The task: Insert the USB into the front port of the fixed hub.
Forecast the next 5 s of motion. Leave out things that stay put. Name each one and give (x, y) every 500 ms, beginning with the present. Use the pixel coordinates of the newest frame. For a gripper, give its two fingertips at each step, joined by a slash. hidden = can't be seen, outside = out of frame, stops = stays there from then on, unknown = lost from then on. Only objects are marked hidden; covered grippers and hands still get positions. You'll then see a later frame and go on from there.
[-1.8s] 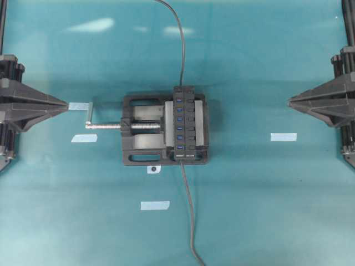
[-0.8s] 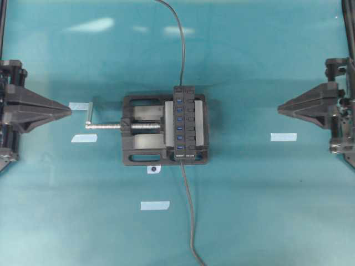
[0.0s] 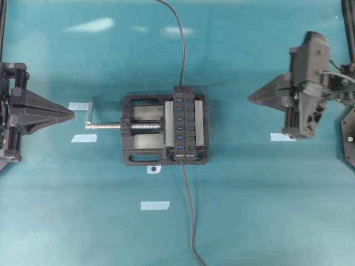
robot's right gripper: (253, 98)/(253, 98) (235, 94)/(235, 94) (210, 90)/(210, 90) (198, 87)/(198, 87) (192, 87)/(192, 86) (187, 96)/(189, 76) (181, 98)/(184, 70) (178, 96)/(181, 70) (179, 87)/(179, 81) (179, 88)/(179, 85) (182, 85)/(183, 82)

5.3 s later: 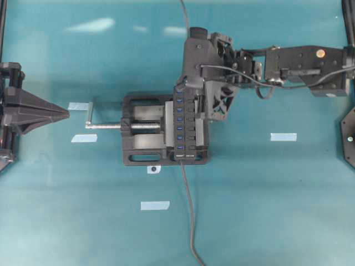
black USB plug with cable: (181, 85) (181, 95) (180, 106) (179, 117) (177, 130) (178, 137) (179, 141) hidden hidden hidden hidden
robot's right gripper: (181, 86)/(181, 82) (182, 96)/(183, 93) (180, 108)/(180, 104) (179, 119)/(179, 115) (176, 130)/(176, 126) (176, 136)/(176, 133) (177, 141)/(177, 138) (180, 145)/(180, 141) stops

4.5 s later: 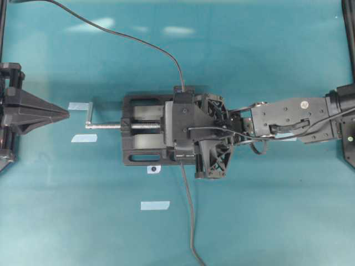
robot's right gripper: (180, 145)/(180, 142) (179, 145)/(179, 142) (180, 145)/(180, 142) (181, 145)/(181, 142) (182, 145)/(182, 142) (183, 146)/(184, 144) (183, 147)/(184, 144) (183, 151)/(184, 140) (187, 161)/(189, 133) (186, 159)/(188, 131) (198, 156)/(200, 126)

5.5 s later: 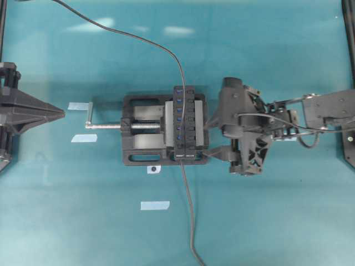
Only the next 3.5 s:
robot's right gripper: (207, 155)/(208, 124) (214, 154)/(214, 124) (218, 155)/(217, 124) stops

